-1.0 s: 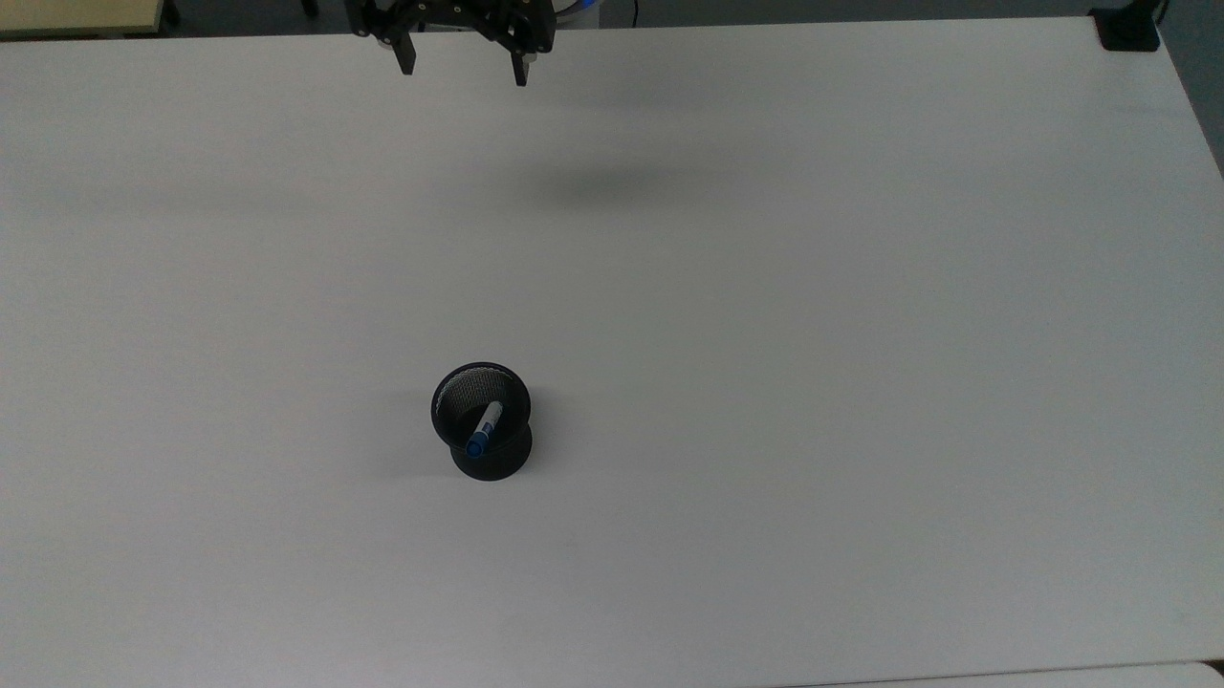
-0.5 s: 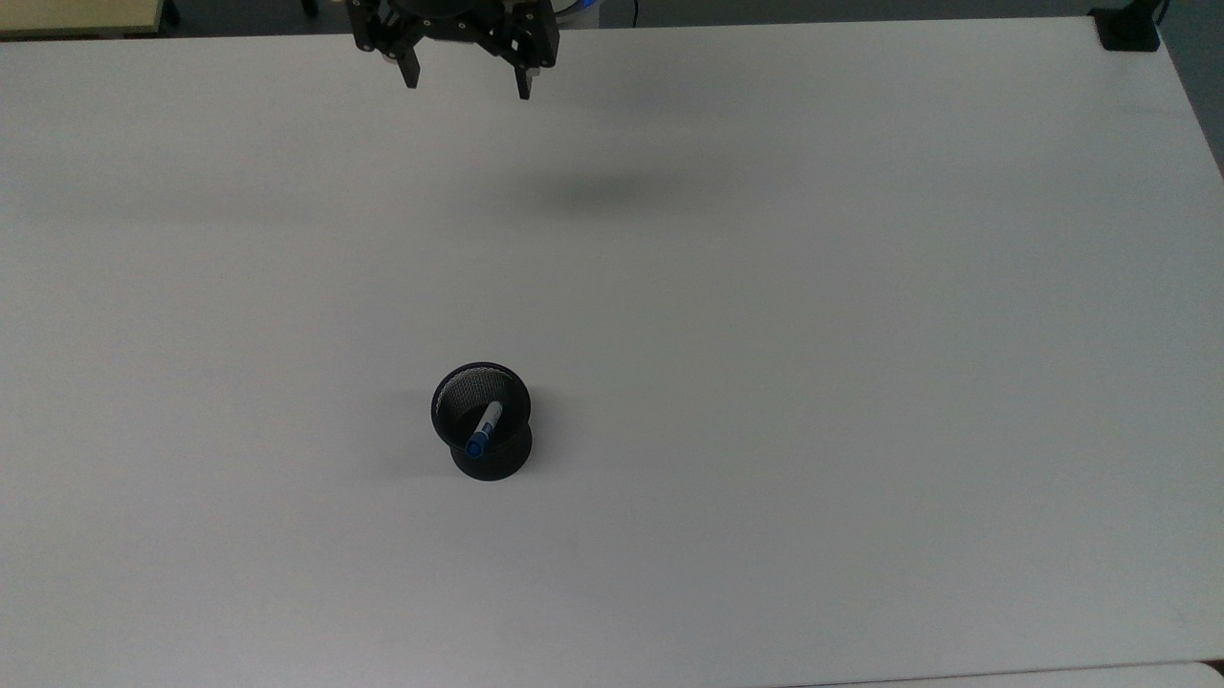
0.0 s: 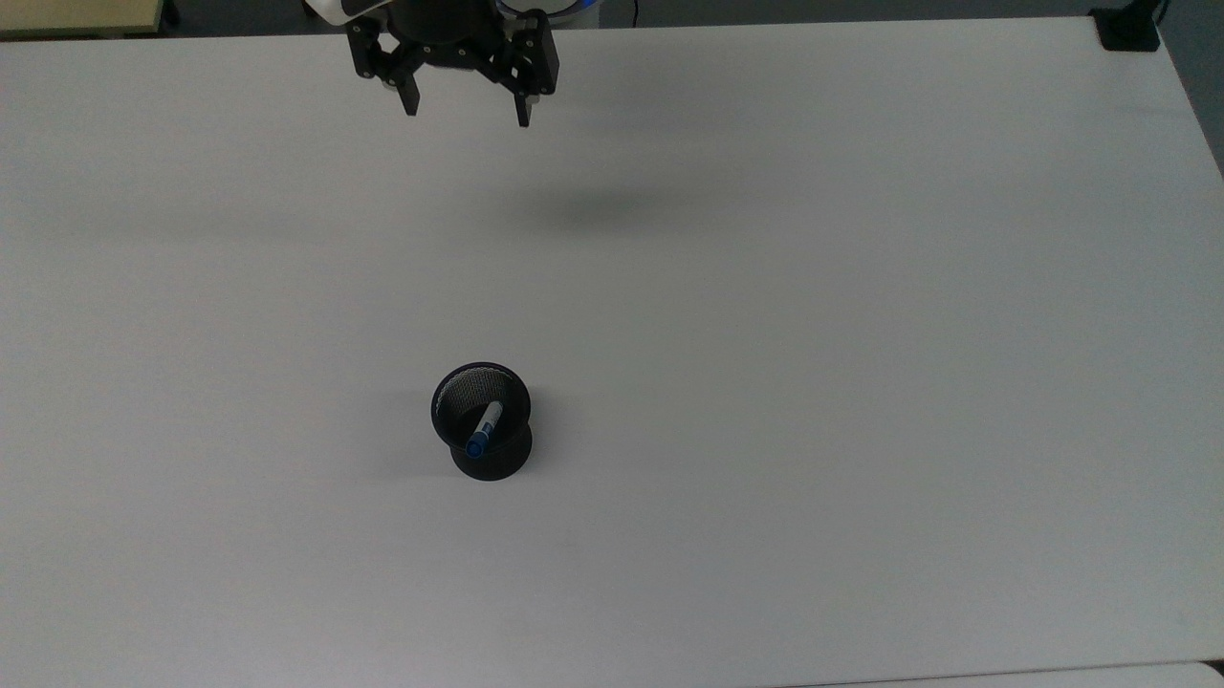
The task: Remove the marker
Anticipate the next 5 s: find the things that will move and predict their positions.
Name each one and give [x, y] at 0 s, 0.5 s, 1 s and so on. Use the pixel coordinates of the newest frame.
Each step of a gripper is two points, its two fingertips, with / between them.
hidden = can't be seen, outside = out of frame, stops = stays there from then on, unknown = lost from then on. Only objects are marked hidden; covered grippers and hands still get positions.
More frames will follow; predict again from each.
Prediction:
blue and white marker: [484, 428] [484, 428] [484, 428] [484, 428] [484, 428] [484, 428] [478, 426] [469, 405] [500, 337] [605, 265] [659, 243]
gripper: [419, 108]/[521, 118] [409, 248]/[512, 258] [400, 381]/[505, 391] [412, 419]/[501, 427] [439, 447]/[493, 451] [469, 455]/[488, 456] [463, 460]/[483, 461] [434, 429]/[456, 431] [463, 343]/[488, 345] [612, 304]/[632, 304] [662, 312]/[679, 311]

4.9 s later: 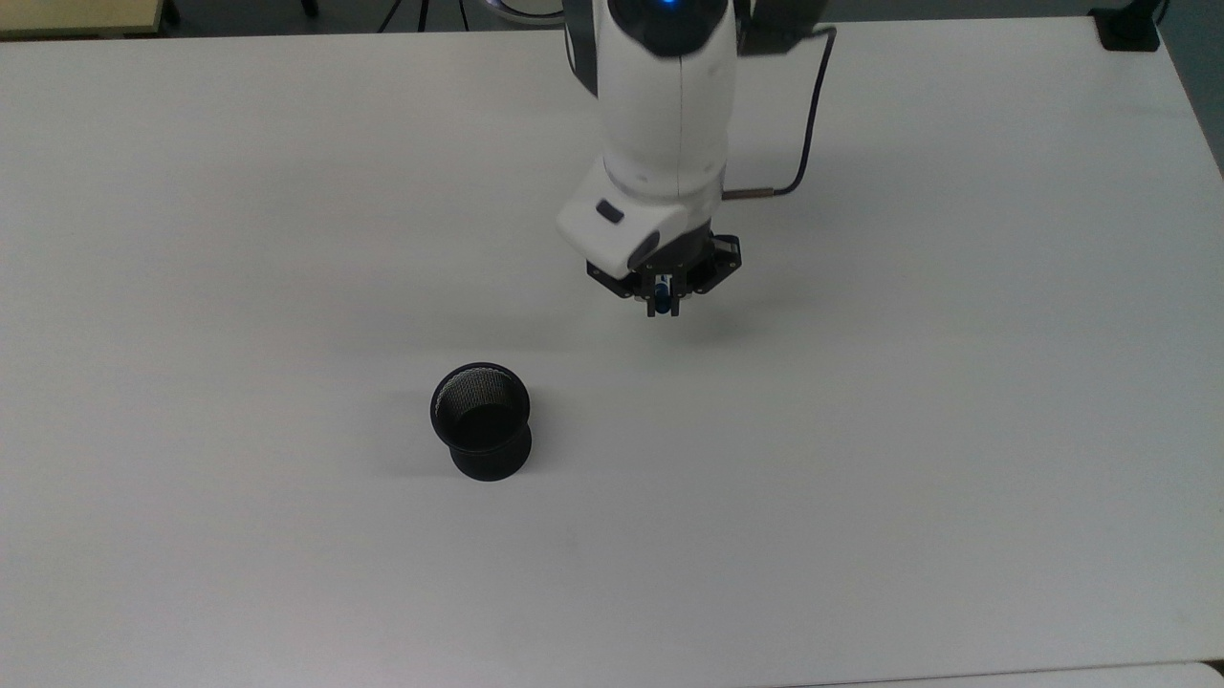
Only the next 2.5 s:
blue and white marker: [658, 239] [661, 253] [659, 266] [651, 269] stops
gripper: [657, 309]/[675, 309] [664, 313]/[679, 313] [657, 319]/[678, 319] [638, 320]/[703, 318] [547, 217]/[644, 219] [425, 104]/[526, 125]

